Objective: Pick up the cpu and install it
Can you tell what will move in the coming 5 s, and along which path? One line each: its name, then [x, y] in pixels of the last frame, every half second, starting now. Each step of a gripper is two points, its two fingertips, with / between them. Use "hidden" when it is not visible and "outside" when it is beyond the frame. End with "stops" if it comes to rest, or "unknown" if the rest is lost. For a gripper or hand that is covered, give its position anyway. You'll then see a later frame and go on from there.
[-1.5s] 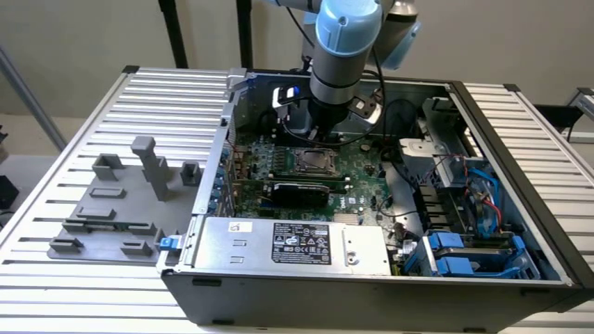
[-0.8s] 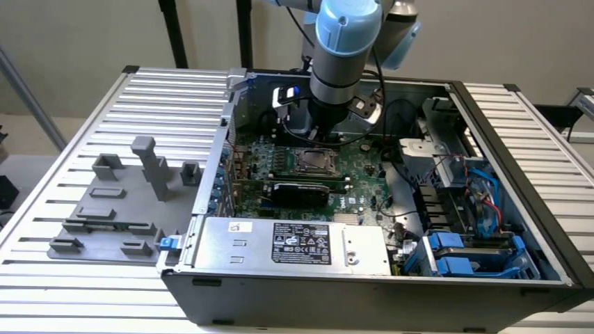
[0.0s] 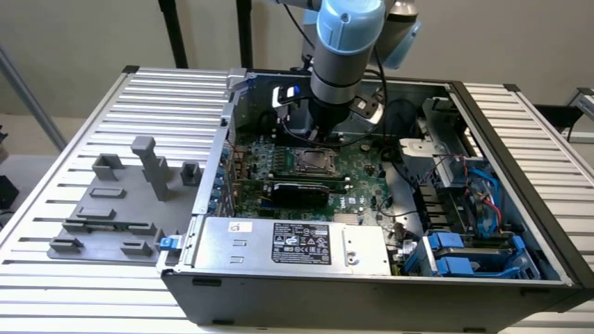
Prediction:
gripper: [320, 145]/[320, 145] [320, 148]/[320, 148] [320, 149]/[321, 149] [318, 149]/[319, 149] [311, 151]/[311, 150] [307, 153]/[308, 152] [307, 153]/[308, 153] [307, 156]/[307, 155] [304, 157]/[304, 156] [300, 160]/[300, 159] [299, 162]/[299, 162]

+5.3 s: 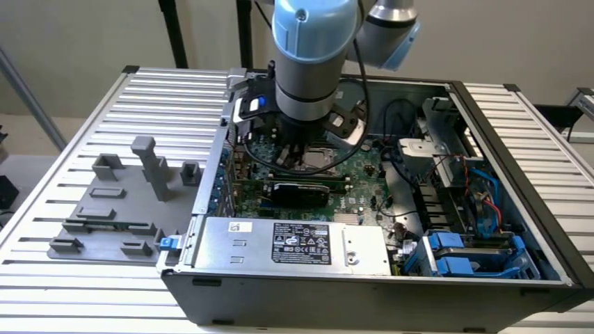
gripper: [298, 162]/[298, 162] [296, 164]/[296, 163] [295, 164]/[295, 164] [295, 165]/[295, 165] [294, 167]/[294, 167] [293, 169]/[293, 169] [291, 170]/[292, 170] stops

